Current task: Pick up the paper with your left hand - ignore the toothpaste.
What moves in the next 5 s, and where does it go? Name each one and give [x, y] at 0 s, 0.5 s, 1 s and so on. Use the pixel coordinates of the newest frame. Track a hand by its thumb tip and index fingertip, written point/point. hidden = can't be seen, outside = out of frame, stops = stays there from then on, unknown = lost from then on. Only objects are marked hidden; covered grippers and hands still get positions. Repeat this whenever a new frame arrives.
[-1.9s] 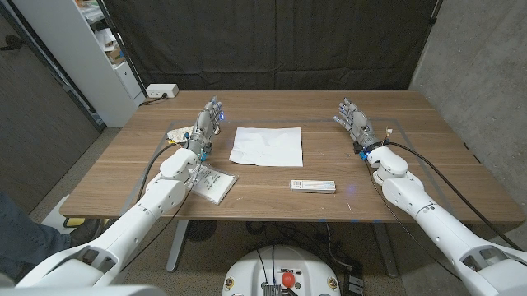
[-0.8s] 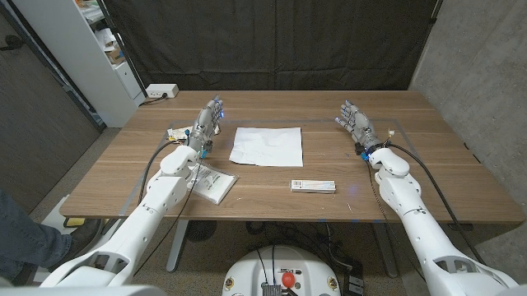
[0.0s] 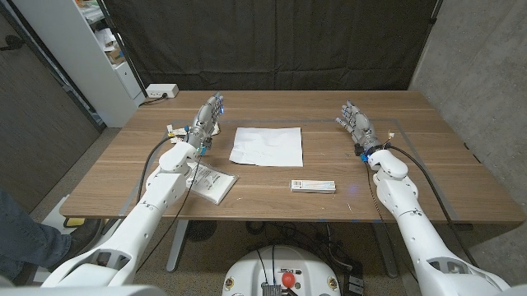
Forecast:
left robot hand: [221, 97]/[218, 93] [222, 95]/[220, 90] [225, 93]/[223, 90] [227, 91]/[225, 89] [230, 90]/[228, 88] [234, 90]/[233, 87] [238, 91]/[237, 86] [241, 91]/[240, 84] [246, 91]/[245, 84] [251, 93]/[250, 85] [257, 97]/[254, 87]

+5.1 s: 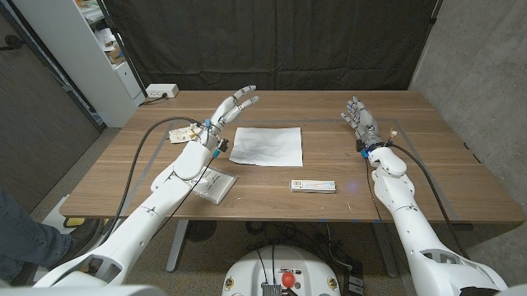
left robot hand: [258, 98]/[255, 87] [262, 103]/[257, 89] [262, 108]/[257, 92] [262, 112]/[257, 94] [263, 116]/[257, 95] [266, 122]/[259, 99] [269, 126]/[262, 103] [273, 131]/[264, 108] [273, 134]/[267, 112] [273, 136]/[266, 115] [275, 137]/[268, 118]

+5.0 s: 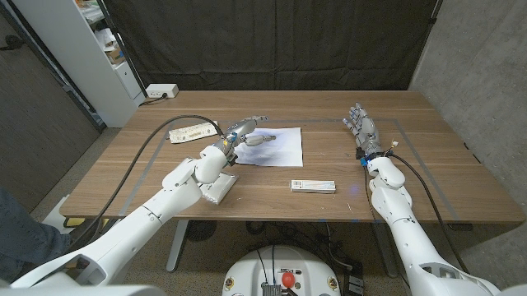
left robot hand: [275, 137]/[268, 118] [278, 140]/[270, 121] [281, 142]/[273, 124] [281, 145]/[274, 126] [281, 147]/[275, 129] [281, 149]/[275, 131] [280, 150]/[275, 133] [278, 150]/[275, 135] [276, 150]/[274, 136] [273, 150]/[274, 137] [270, 148]/[274, 138]

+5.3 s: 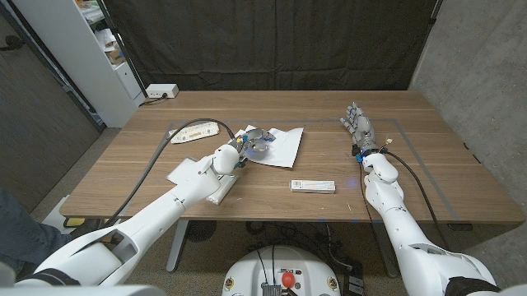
white sheet of paper: [268, 146] [266, 144] [265, 142] [264, 140] [264, 135] [263, 131] [263, 127] [263, 123] [264, 119] [266, 115] [269, 110]
left robot hand: [268, 146]/[274, 138] [267, 145]/[272, 137] [265, 143]/[270, 136] [263, 142]/[267, 135] [261, 139]/[264, 132] [260, 136]/[263, 129] [259, 132]/[263, 125] [259, 128]/[263, 121] [259, 124]/[263, 118] [260, 120]/[264, 113] [262, 116]/[266, 109]

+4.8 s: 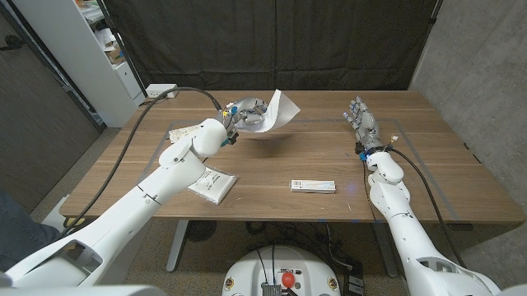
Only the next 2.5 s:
white sheet of paper: [268, 113] [270, 107] [273, 101] [273, 94] [272, 87] [271, 83]
left robot hand: [262, 118]/[265, 111] [263, 113]/[267, 105] [265, 107]/[269, 99] [264, 100]/[268, 93] [261, 92]/[266, 85] [259, 88]/[264, 81]

